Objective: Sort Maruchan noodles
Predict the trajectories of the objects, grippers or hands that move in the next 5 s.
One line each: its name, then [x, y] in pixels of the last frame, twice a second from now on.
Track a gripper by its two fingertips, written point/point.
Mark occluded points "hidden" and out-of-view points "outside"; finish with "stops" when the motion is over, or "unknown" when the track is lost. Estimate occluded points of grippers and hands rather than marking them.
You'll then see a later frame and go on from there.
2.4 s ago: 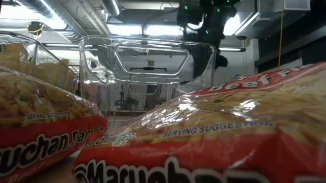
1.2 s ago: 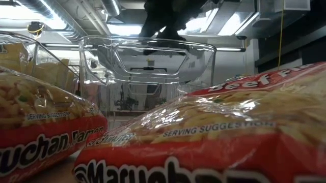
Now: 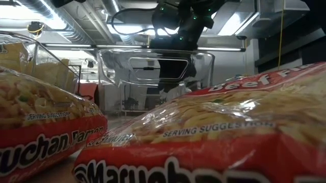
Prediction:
clear bin of yellow ramen packets: [32, 84] [32, 84] [32, 84] [32, 84] [33, 85] [34, 86] [37, 86] [40, 87] stops
robot's left gripper: [82, 2]/outside [16, 25]/[13, 22] [32, 48]/[31, 47] [38, 57]/[36, 56] [66, 64]/[64, 63] [70, 80]/[69, 80] [87, 81]/[86, 80] [83, 54]/[83, 54] outside outside outside
robot's right gripper: [159, 89]/[164, 92] [137, 29]/[141, 43] outside/[138, 17] [203, 20]/[203, 32] outside/[225, 7] outside outside outside outside outside outside

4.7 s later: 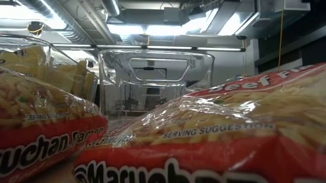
red beef ramen packet: hidden hidden hidden hidden hidden hidden hidden [259, 6] [185, 27] [167, 58] [174, 66]
robot's right gripper: outside outside outside outside outside outside outside outside outside [161, 34]/[161, 34] [170, 41]/[170, 41]

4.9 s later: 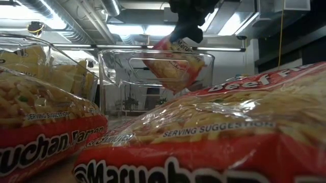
red beef ramen packet: [174, 64] [172, 72] [153, 97] stops
red beef ramen packet: [224, 133] [224, 133] [224, 133] [224, 133] [224, 133] [224, 133] [222, 133] [221, 134] [218, 134] [214, 133] [209, 133]
robot's right gripper: [170, 41]/[170, 41] [165, 54]/[165, 54] [150, 45]/[152, 48] [176, 6]/[176, 20] [284, 47]/[279, 54] outside outside outside outside outside outside

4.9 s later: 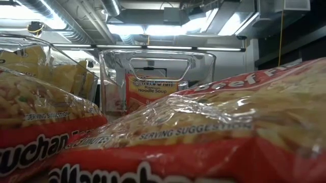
red beef ramen packet: hidden hidden hidden hidden [237, 21] [195, 38] [157, 51] [136, 48] [137, 51] [154, 49] [163, 49]
red beef ramen packet: [211, 133] [202, 132] [194, 130] stops
robot's right gripper: outside outside outside outside outside outside [173, 20]/[173, 20] [152, 19]/[152, 19] [150, 20]/[150, 20] [151, 17]/[151, 17] [164, 12]/[164, 12]

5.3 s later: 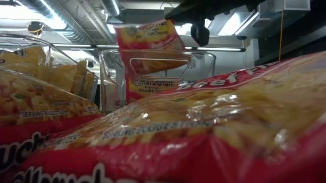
red beef ramen packet: [152, 50] [155, 72] [150, 89] [150, 96] [153, 97] [155, 99] stops
red beef ramen packet: [194, 130] [194, 130] [194, 130] [194, 130] [194, 130] [194, 130] [194, 130] [188, 131] [197, 102] [231, 28] [178, 21]
robot's right gripper: [165, 18]/[165, 18] [157, 33]/[157, 33] [159, 56]/[159, 56] [170, 71]/[170, 71] [174, 76]/[175, 77] [166, 33]/[169, 43] [235, 7]/[237, 25] outside outside outside outside

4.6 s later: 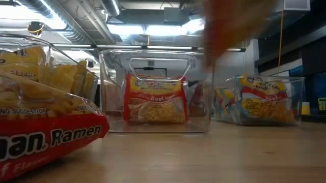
red beef ramen packet: [238, 13] [163, 23] [161, 53] [159, 82] [160, 98] [162, 104] stops
red beef ramen packet: [35, 124] [35, 124] [35, 124] [35, 124] [35, 124] [35, 124] [35, 124] [35, 124] [35, 124] [33, 120] [30, 116]
robot's right gripper: outside [168, 3]/[168, 3] [161, 39]/[161, 39] [174, 65]/[174, 65] [176, 65]/[181, 68] outside outside outside outside outside outside

